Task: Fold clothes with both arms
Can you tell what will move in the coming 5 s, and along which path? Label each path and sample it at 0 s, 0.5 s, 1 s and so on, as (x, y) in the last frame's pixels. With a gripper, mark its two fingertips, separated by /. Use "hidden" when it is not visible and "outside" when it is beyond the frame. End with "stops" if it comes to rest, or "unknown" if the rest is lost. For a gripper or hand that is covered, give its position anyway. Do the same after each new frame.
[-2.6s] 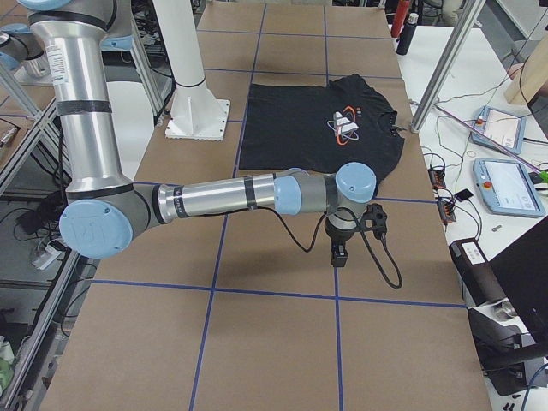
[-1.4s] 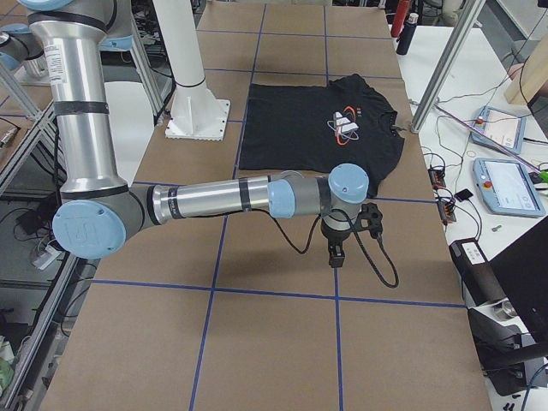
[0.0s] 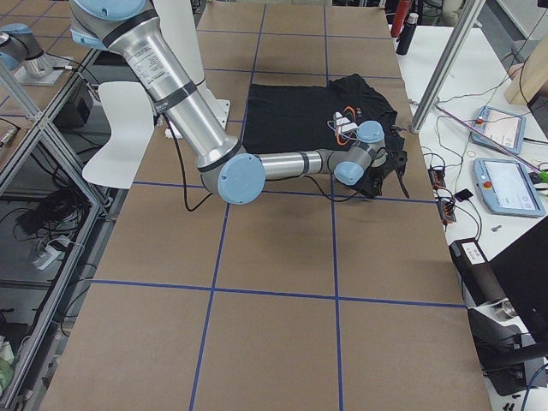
robot's left gripper: outside outside outside outside outside outside outside outside/(312, 1) (337, 22)/(333, 27) (347, 47)/(345, 53) (350, 60)/(350, 64)
robot's right gripper: (382, 177)/(379, 195) (381, 181)/(378, 197) (375, 186)/(372, 202) (373, 190)/(370, 202) (373, 189)/(373, 189) (363, 152)/(363, 152) (357, 139)/(357, 139) (358, 136)/(358, 136) (355, 116)/(349, 129) (341, 114)/(334, 131) (340, 114)/(332, 132)

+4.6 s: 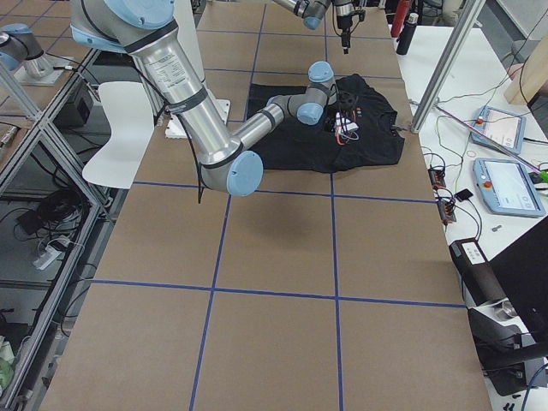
robot's left gripper: (348, 49)/(345, 54) (351, 61)/(350, 65) (353, 70)/(353, 73) (354, 73)/(354, 76) (354, 74)/(354, 77) (353, 75)/(353, 77) (357, 71)/(357, 71) (358, 67)/(358, 67) (360, 81)/(360, 81) (361, 91)/(361, 91) (357, 89)/(359, 91)

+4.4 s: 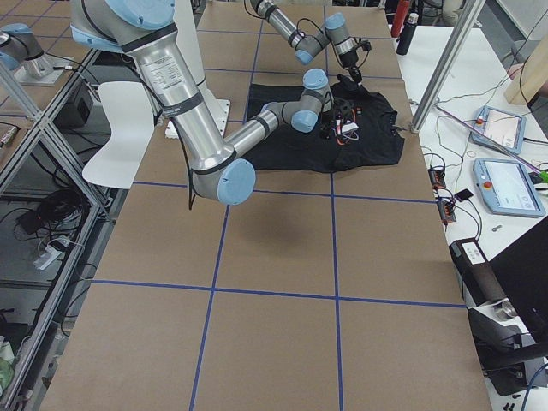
robot's left gripper: (361, 90)/(361, 90) (358, 91)/(360, 92) (344, 79)/(346, 79) (332, 71)/(334, 70) (331, 69)/(332, 67) (330, 69)/(332, 67) (330, 69)/(332, 67) (331, 69)/(333, 67) (331, 69)/(333, 67) (331, 69)/(333, 68) (323, 74)/(326, 71)
robot's right gripper: (336, 120)/(329, 138) (336, 121)/(328, 139) (317, 129)/(308, 147) (280, 152)/(267, 167) (257, 160)/(244, 171) (250, 161)/(238, 172) (247, 162)/(236, 172) (245, 163)/(237, 170) (242, 165)/(238, 169) (241, 167)/(239, 169) (238, 167)/(238, 167)

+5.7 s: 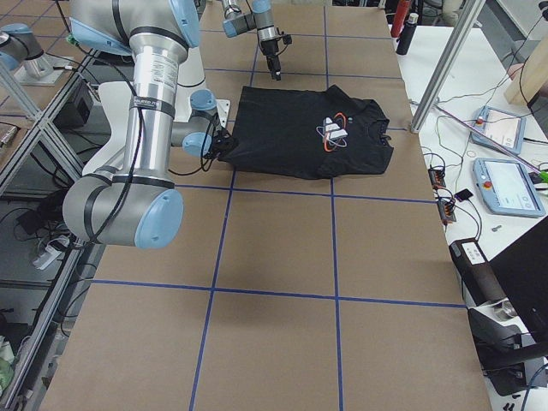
black printed T-shirt: (309, 133) (309, 133) (308, 133) (308, 134) (308, 134) (308, 134) (308, 134) (307, 132) (309, 132) (315, 132) (322, 132)
robot's left gripper: (275, 80)/(279, 82) (249, 84)/(254, 88) (245, 85)/(249, 90) (244, 87)/(248, 91) (244, 87)/(248, 91) (243, 88)/(246, 91) (243, 90)/(245, 90) (242, 86)/(242, 86) (236, 76)/(236, 76) (259, 63)/(259, 63) (298, 59)/(298, 59)
robot's right gripper: (220, 160)/(220, 160) (218, 156)/(218, 156) (218, 156)/(218, 156) (218, 156)/(218, 156) (219, 156)/(219, 156) (219, 156)/(219, 156) (219, 156)/(219, 156) (219, 156)/(219, 156) (220, 150)/(220, 150) (246, 144)/(246, 144) (293, 142)/(293, 142)

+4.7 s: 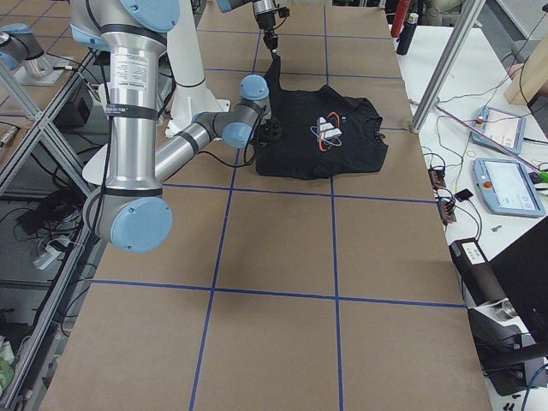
black printed T-shirt: (318, 132) (326, 131) (334, 131) (341, 130) stops
robot's left gripper: (275, 60)/(275, 60) (309, 58)/(309, 58) (329, 55)/(329, 55) (347, 60)/(348, 61) (353, 69)/(354, 69) (356, 72)/(358, 73) (358, 68)/(361, 70) stops
robot's right gripper: (266, 144)/(266, 144) (308, 143)/(308, 143) (335, 147)/(335, 147) (358, 150)/(358, 150) (364, 159)/(364, 159) (367, 160)/(364, 162) (368, 150)/(359, 160) (338, 152)/(326, 163) (323, 158)/(311, 170) (318, 162)/(307, 172) (310, 168)/(309, 169)

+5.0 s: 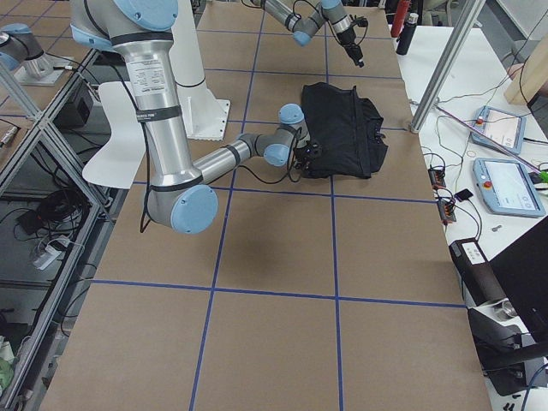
black printed T-shirt: (342, 132) (316, 139) (289, 145) (282, 147) (282, 147) (282, 147) (284, 145) (287, 142) (294, 139) (308, 133) (323, 127)
robot's left gripper: (358, 65)/(362, 67) (358, 65)/(362, 66) (356, 64)/(360, 65) (349, 65)/(352, 66) (318, 86)/(320, 89) (299, 96)/(302, 99) (298, 98)/(300, 100) (301, 98)/(301, 98) (321, 87)/(321, 87) (359, 88)/(359, 88) (377, 91)/(377, 91)
robot's right gripper: (310, 168)/(309, 169) (293, 160)/(292, 161) (233, 152)/(232, 152) (209, 138)/(200, 147) (233, 130)/(219, 145) (241, 131)/(227, 146) (243, 131)/(228, 145) (243, 131)/(229, 145) (246, 131)/(231, 145) (253, 130)/(238, 144) (263, 127)/(247, 141)

